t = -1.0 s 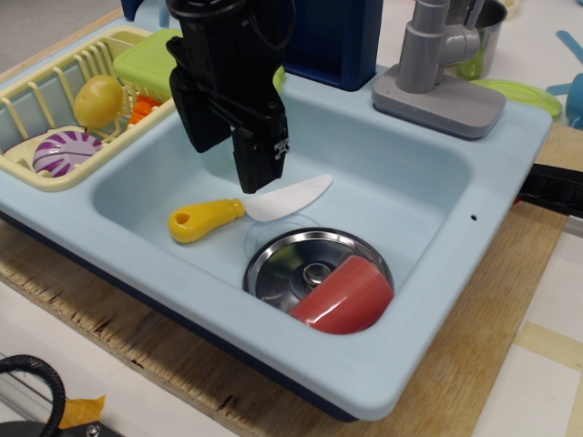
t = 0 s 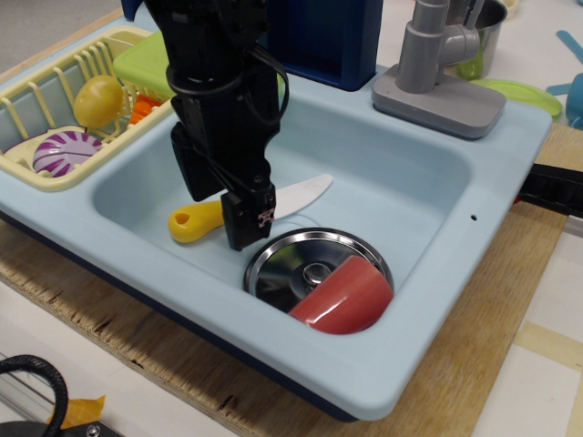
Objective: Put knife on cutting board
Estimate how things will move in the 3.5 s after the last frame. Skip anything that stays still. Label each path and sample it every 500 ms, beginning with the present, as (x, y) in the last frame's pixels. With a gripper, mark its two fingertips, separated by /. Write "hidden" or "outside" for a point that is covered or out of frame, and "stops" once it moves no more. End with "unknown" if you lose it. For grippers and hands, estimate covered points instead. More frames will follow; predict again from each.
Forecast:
toy knife with yellow handle: (249, 208) (249, 208) (249, 208) (250, 212) (255, 208) (253, 184) (251, 136) (244, 76)
black robot gripper: (209, 194)/(249, 243) (209, 192)/(245, 238) (206, 195)/(239, 237) (213, 212)/(233, 235) (220, 211)/(239, 229) (215, 187)/(232, 207) (210, 142)/(222, 158) (200, 80)/(210, 95)

